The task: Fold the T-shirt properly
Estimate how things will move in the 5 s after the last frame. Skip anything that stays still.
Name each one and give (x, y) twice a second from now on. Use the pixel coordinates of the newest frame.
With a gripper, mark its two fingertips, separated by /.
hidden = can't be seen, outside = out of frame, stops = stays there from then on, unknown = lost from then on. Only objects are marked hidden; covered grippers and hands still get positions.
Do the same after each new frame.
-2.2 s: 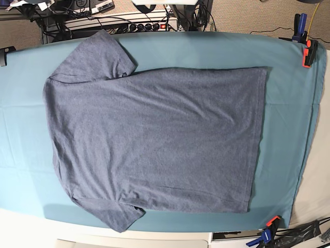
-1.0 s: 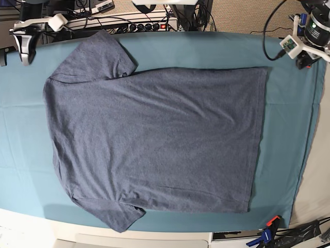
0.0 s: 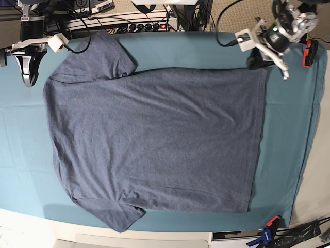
robot's left gripper: (252, 71)/(251, 69) (240, 83)/(239, 79) (241, 83)/(240, 80) (239, 65)/(237, 59) stops
robot's right gripper: (22, 83)/(22, 83) (24, 76)/(23, 76) (30, 71)/(30, 72) (41, 65)/(36, 71) (46, 62)/(43, 71) (41, 54)/(40, 63) (53, 50)/(52, 59) (59, 58)/(59, 67) (71, 56)/(71, 65) (74, 56)/(74, 61) (81, 58)/(81, 59)

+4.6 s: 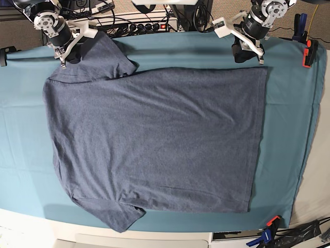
blue-grey T-shirt: (150, 135) (151, 136) (152, 136) (152, 137) (152, 137) (152, 135) (153, 133) (152, 126) (152, 119) (152, 111) (152, 108)
robot's left gripper: (238, 64)/(237, 57) (238, 64)/(237, 57) (238, 64)/(237, 57) (253, 78)/(252, 71) (253, 81)/(252, 78) (257, 82)/(257, 82) (257, 78)/(257, 77) (260, 68)/(260, 68) (260, 59)/(259, 58) (258, 45)/(257, 44) (259, 37)/(259, 36)
robot's right gripper: (74, 56)/(74, 60) (85, 59)/(85, 60) (84, 62)/(84, 62) (86, 61)/(86, 62) (86, 61)/(86, 62) (81, 63)/(81, 64) (82, 51)/(81, 52) (69, 43)/(69, 43) (70, 30)/(70, 30) (73, 20)/(73, 20) (72, 24)/(72, 25)

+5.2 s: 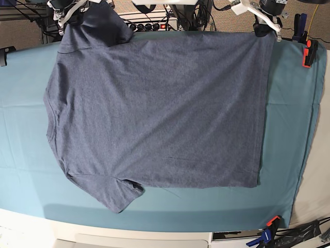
blue-grey T-shirt: (152, 107) (152, 107) (151, 107) (151, 107) (151, 107) (152, 105) (154, 102) (154, 106) (153, 112) (153, 117) (154, 119)
robot's left gripper: (259, 37)/(259, 36) (259, 37)/(259, 36) (258, 46)/(258, 45) (261, 53)/(261, 53) (263, 52)/(263, 51) (265, 39)/(265, 38) (266, 33)/(266, 32) (268, 43)/(268, 42) (269, 61)/(269, 61) (266, 74)/(266, 73) (264, 77)/(264, 77)
robot's right gripper: (70, 24)/(70, 25) (67, 24)/(67, 25) (67, 24)/(67, 24) (57, 28)/(57, 28) (64, 20)/(64, 20) (63, 19)/(63, 20) (68, 13)/(68, 14) (66, 23)/(66, 23) (71, 52)/(70, 53) (82, 85)/(82, 85) (77, 95)/(77, 96)

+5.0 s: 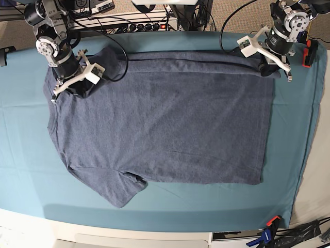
blue-grey T-shirt: (154, 119) (154, 125) stops
robot's left gripper: (264, 77)/(264, 77) (268, 90)/(268, 89) (265, 93)/(265, 93) (265, 99)/(265, 99) (268, 104)/(264, 95) (274, 105)/(269, 94) (269, 84)/(267, 72) (264, 81)/(262, 68) (261, 73)/(259, 58) stops
robot's right gripper: (78, 96)/(77, 97) (74, 112)/(74, 113) (70, 112)/(70, 113) (73, 117)/(72, 118) (71, 119)/(64, 126) (61, 121)/(54, 127) (62, 78)/(58, 87) (43, 71)/(39, 80) (47, 64)/(40, 79) (44, 74)/(37, 88) (62, 65)/(56, 80)

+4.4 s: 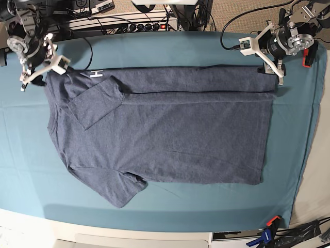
robot's left gripper: (260, 74)/(258, 59) (261, 75)/(258, 60) (261, 76)/(258, 60) (262, 76)/(259, 61) (262, 76)/(259, 61) (272, 88)/(269, 73) (270, 81)/(266, 66) (269, 80)/(267, 74) (268, 77)/(268, 76) (269, 76)/(268, 75) (268, 73)/(267, 72)
robot's right gripper: (46, 70)/(39, 84) (59, 64)/(53, 78) (58, 74)/(53, 87) (55, 80)/(49, 93) (53, 84)/(50, 89) (52, 86)/(51, 87) (52, 87)/(51, 88) (52, 87)/(51, 88) (52, 87)/(51, 88) (51, 86)/(50, 88) (53, 76)/(53, 77)

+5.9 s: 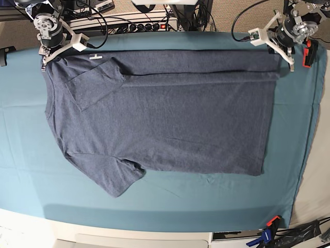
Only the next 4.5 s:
blue-grey T-shirt: (154, 114) (153, 109) (153, 106) stops
robot's left gripper: (272, 55)/(272, 53) (273, 51)/(273, 50) (273, 47)/(273, 46) (276, 51)/(273, 39) (274, 55)/(271, 43) (281, 108)/(275, 96) (272, 113)/(264, 100) (268, 110)/(259, 99) (268, 110)/(259, 98) (265, 109)/(256, 98)
robot's right gripper: (50, 59)/(50, 60) (50, 57)/(49, 58) (50, 50)/(49, 51) (54, 41)/(49, 51) (51, 31)/(48, 42) (6, 96)/outside (24, 117)/(10, 117) (40, 123)/(29, 121) (33, 143)/(23, 138) (63, 148)/(57, 144)

